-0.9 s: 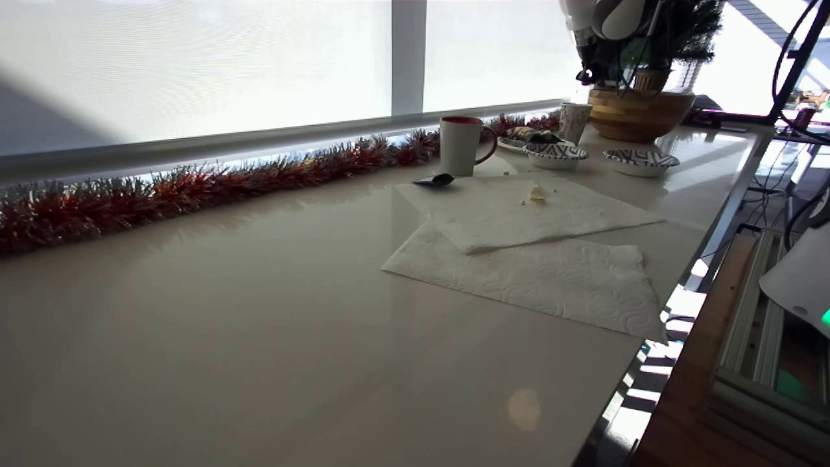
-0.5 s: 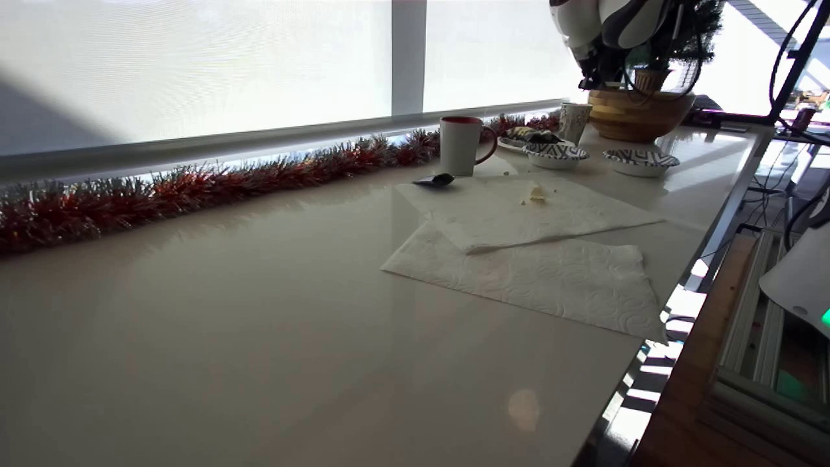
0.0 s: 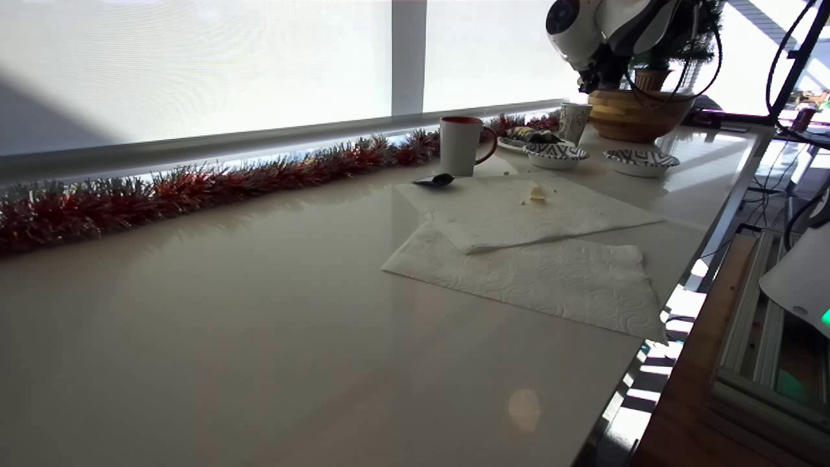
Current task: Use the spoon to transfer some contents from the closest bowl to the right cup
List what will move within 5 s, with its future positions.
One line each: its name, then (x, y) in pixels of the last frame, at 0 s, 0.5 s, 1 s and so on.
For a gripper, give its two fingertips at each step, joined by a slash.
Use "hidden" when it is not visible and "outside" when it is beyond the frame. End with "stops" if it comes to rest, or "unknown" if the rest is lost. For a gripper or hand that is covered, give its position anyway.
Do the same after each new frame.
wooden spoon: hidden hidden hidden (612, 66) (610, 65) (603, 69) (596, 77) (588, 95) (579, 131) (570, 164) (568, 179)
gripper: (602, 76)/(600, 81) (606, 74)/(605, 79) (607, 73)/(604, 77) (609, 60)/(606, 63) (616, 69)/(613, 71) (613, 53)/(611, 54) (614, 52)/(612, 52) (606, 104)/(606, 104) (590, 136)/(590, 137) (572, 165)/(570, 166) (585, 165)/(581, 171)

